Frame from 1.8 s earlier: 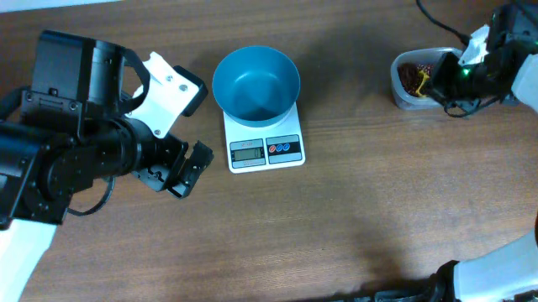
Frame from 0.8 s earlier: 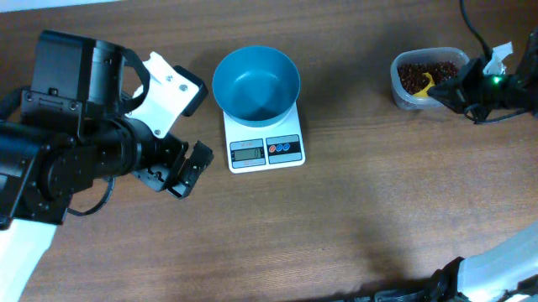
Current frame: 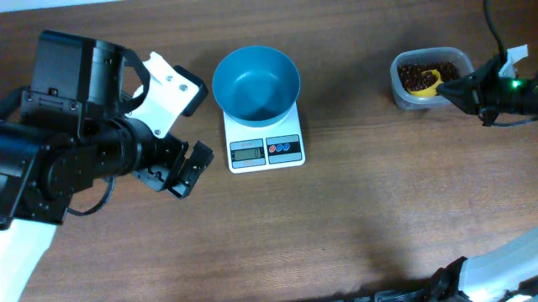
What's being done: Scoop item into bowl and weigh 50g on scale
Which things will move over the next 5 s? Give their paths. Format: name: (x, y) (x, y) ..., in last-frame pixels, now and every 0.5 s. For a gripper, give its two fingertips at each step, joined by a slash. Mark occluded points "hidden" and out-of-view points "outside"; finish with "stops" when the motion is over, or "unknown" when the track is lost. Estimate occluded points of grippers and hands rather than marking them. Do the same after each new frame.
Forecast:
yellow measuring scoop: (432, 85) (439, 78) (455, 75) (465, 67) (431, 59) (369, 52) (311, 47) (284, 54) (281, 53) (278, 51) (279, 42)
robot's right gripper: (438, 88)/(438, 88) (451, 83)/(451, 83) (475, 84)/(475, 85) (474, 74)/(474, 75) (451, 66)/(451, 66) (379, 62)/(379, 62) (319, 55)/(319, 56) (300, 59)/(300, 59) (299, 59)/(299, 59) (292, 61)/(292, 61) (291, 54)/(291, 54)

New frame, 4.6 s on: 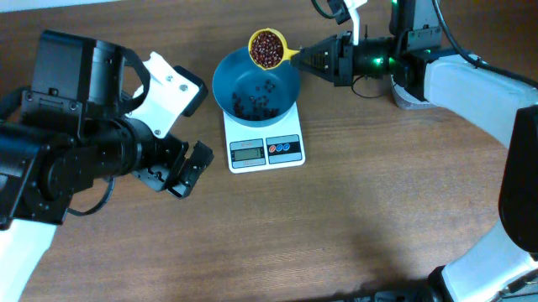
yellow measuring scoop: (277, 51) (280, 40) (281, 33) (281, 34) (281, 46) (280, 54) (278, 53) (278, 53) (278, 52) (279, 44) (281, 35)
robot's right gripper: (292, 59)/(292, 59) (291, 49)/(291, 49) (296, 42)/(296, 42) (296, 40)/(296, 40) (296, 53)/(296, 53) (296, 63)/(296, 63) (295, 59)/(295, 59) (295, 60)/(295, 60) (295, 60)/(295, 60) (296, 58)/(296, 58) (296, 42)/(296, 42)

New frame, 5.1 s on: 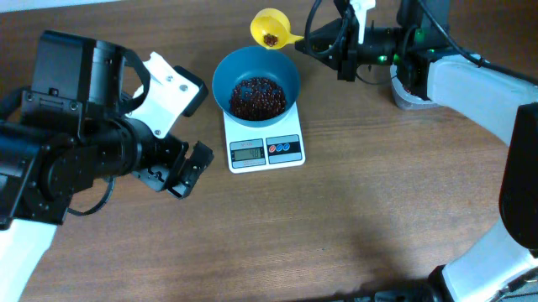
yellow measuring scoop: (281, 33) (281, 29) (281, 25) (281, 32) (280, 28) (278, 25) (276, 23) (275, 26) (265, 41) hidden hidden
robot's right gripper: (296, 42)/(296, 42) (296, 36)/(296, 35) (298, 36)/(298, 36) (297, 41)/(297, 41) (297, 37)/(297, 37) (297, 37)/(297, 37) (294, 33)/(294, 33) (290, 46)/(290, 46) (275, 59)/(275, 59) outside outside

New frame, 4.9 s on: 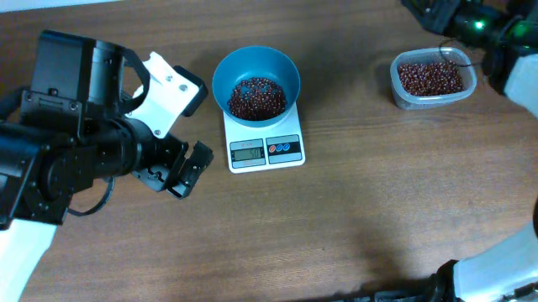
yellow measuring scoop: hidden (523, 18) hidden hidden (438, 108) (408, 129) (408, 140) (414, 147) stops
robot's right gripper: outside (533, 28)/(533, 28) outside (485, 159)/(485, 159) (436, 106)/(436, 106) (407, 141)/(407, 141) (397, 141)/(424, 176) (400, 151)/(429, 187) (425, 148)/(462, 187) (448, 101)/(490, 129) (423, 142)/(485, 125)

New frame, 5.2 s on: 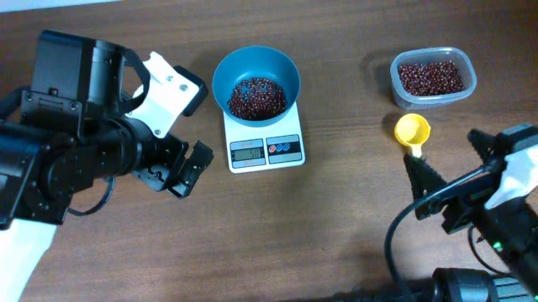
robot's left gripper: (159, 122)/(211, 158) (159, 122)/(211, 158) (159, 122)/(211, 158) (159, 122)/(211, 158) (159, 122)/(211, 158) (158, 134)/(209, 169) (127, 143)/(190, 172) (93, 177)/(161, 194) (110, 155)/(174, 165) (132, 172)/(187, 177) (134, 184)/(187, 190)
robot's right gripper: (407, 154)/(468, 132) (391, 159)/(446, 136) (359, 161)/(408, 132) (350, 166)/(396, 136) stops

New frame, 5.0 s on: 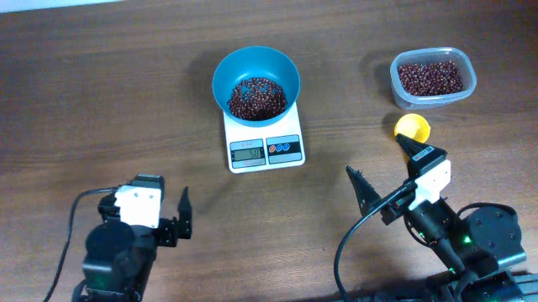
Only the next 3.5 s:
robot's left gripper: (134, 184)/(187, 190) (108, 176)/(165, 177) (96, 169)/(158, 169) stops

